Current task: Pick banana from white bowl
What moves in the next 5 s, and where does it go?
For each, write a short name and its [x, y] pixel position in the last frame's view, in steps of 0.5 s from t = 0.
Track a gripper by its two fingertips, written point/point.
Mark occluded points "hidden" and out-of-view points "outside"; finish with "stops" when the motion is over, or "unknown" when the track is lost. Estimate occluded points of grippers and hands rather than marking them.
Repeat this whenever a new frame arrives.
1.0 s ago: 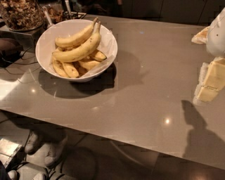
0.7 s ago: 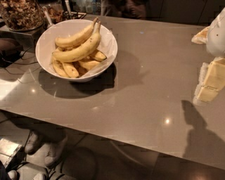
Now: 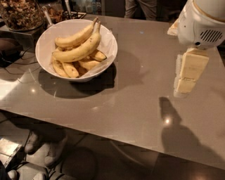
robot gripper with yellow fingers: [180, 95]/[169, 33] [165, 94]/[147, 35] [153, 92]/[136, 33] [134, 85]/[119, 29] [128, 82]/[114, 27] [122, 80]/[109, 27] [107, 75]/[94, 25] [99, 71]/[86, 24] [93, 69]/[81, 24] [90, 63]/[79, 27] [89, 62]/[80, 30]

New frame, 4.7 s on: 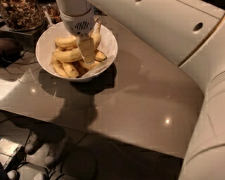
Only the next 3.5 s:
long yellow banana: [81, 50] [81, 50] [81, 50] [81, 50] [85, 50] [91, 50] [92, 49] [94, 50]
robot gripper with yellow fingers: [90, 63]/[80, 28] [89, 61]/[80, 31] [88, 59]/[81, 38] [88, 58]/[82, 44] [91, 57]/[86, 44] [96, 57]/[91, 44] [99, 56]/[95, 43] [103, 59]/[98, 44]

